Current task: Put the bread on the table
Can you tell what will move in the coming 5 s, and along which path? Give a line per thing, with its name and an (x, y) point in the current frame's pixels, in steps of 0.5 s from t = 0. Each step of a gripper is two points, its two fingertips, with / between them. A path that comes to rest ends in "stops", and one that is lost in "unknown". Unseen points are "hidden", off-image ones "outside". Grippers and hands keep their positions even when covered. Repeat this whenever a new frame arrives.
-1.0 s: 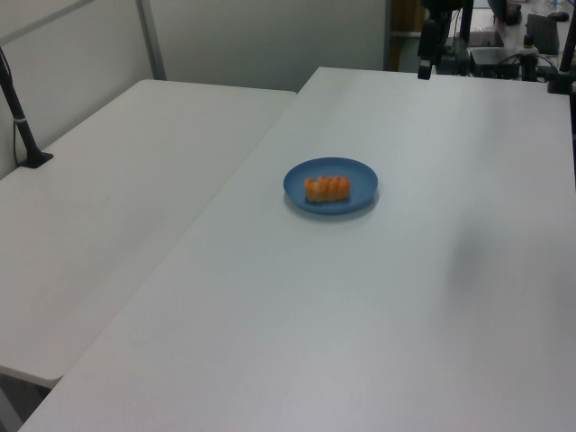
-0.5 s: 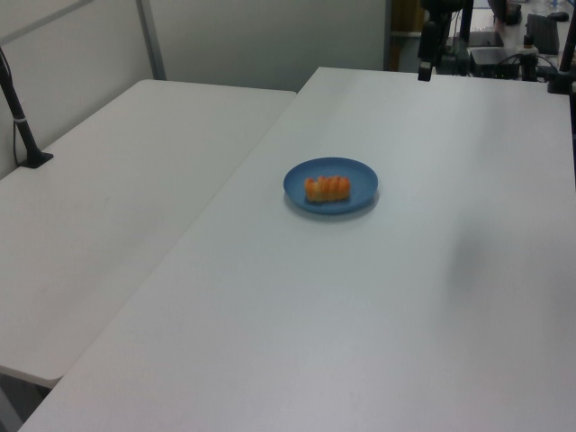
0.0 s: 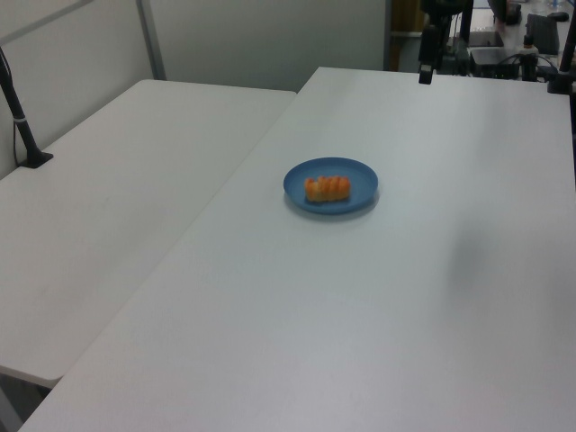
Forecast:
golden bread roll: (328, 189) (328, 189) (328, 189) (328, 189) (328, 189) (327, 189) (335, 176) (361, 137) (423, 134) (468, 169) (466, 187)
gripper: (434, 70)/(424, 84) (420, 88)/(413, 103) (356, 94)/(351, 111) (336, 131)/(330, 150) (329, 161)/(326, 183) (330, 180)/(328, 200) (328, 187)/(327, 194) (361, 141)/(360, 147) (430, 137)/(430, 143) (472, 172)/(472, 178) (467, 191)/(467, 198)

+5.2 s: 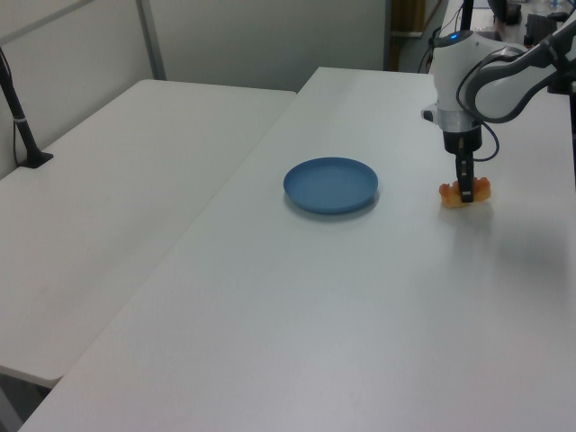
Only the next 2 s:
gripper: (468, 193)/(467, 202) (471, 176)/(467, 197) (458, 105)/(449, 122) (456, 53)/(446, 66) (429, 49)/(416, 62)

